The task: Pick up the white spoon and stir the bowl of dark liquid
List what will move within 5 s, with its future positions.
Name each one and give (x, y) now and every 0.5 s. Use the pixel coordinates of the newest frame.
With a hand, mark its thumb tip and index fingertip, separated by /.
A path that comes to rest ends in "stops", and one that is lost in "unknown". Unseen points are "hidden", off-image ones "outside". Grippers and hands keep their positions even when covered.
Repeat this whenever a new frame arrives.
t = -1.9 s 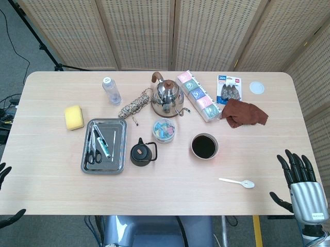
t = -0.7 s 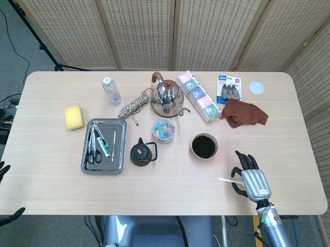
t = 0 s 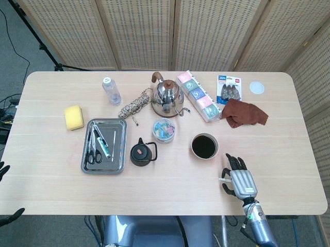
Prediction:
white plastic spoon: (238, 183) (238, 183) (238, 183) (238, 183) (237, 180) (225, 169) (205, 154) (193, 143) (199, 138) (197, 145) (199, 141)
left robot hand: (24, 209)/(9, 166) (23, 208)/(8, 166) (24, 208)/(9, 165) (24, 208)/(9, 165) (24, 208)/(9, 165) (24, 209)/(9, 166) (23, 208)/(9, 165) (23, 205)/(8, 162) (25, 203)/(12, 161) (27, 203)/(14, 160) (28, 201)/(15, 158)
right robot hand: (223, 184)/(223, 178) (223, 183)/(222, 178) (224, 182)/(224, 177) (225, 182)/(224, 178) (225, 181)/(224, 177) (217, 172)/(216, 168) (199, 156)/(198, 152) (188, 142)/(186, 138) (195, 137)/(194, 133) (193, 144)/(192, 140) (196, 141)/(195, 136)

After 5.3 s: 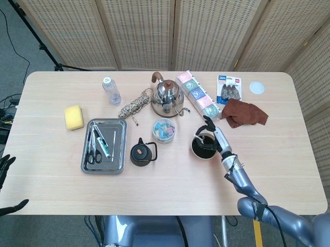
white plastic spoon: (200, 139) (210, 142) (201, 148) (200, 142) (201, 145) (202, 150) (199, 144) (207, 145) (199, 149) (201, 144) (208, 147)
left robot hand: (28, 200)/(15, 157) (31, 201)/(20, 159) (30, 202)/(19, 160) (30, 202)/(18, 160) (31, 203)/(20, 160) (32, 203)/(21, 160) (30, 203)/(18, 160) (31, 203)/(20, 160) (32, 204)/(21, 161) (32, 204)/(21, 161) (35, 205)/(25, 162)
right robot hand: (197, 138)/(196, 134) (208, 141)/(207, 137) (197, 148)/(196, 144) (197, 141)/(196, 137) (199, 145)/(197, 141) (198, 149)/(197, 145) (196, 144)/(195, 140) (204, 144)/(202, 140) (196, 148)/(195, 145) (198, 144)/(197, 140) (205, 146)/(203, 143)

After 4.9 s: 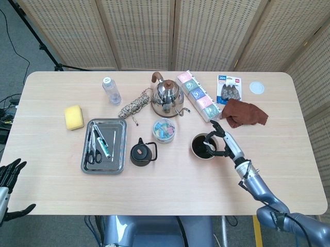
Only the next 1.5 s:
white plastic spoon: (210, 146) (200, 151) (206, 144) (210, 146)
right robot hand: (207, 145)/(205, 142) (196, 151)/(195, 148) (204, 144)/(203, 140) (208, 145)/(207, 141)

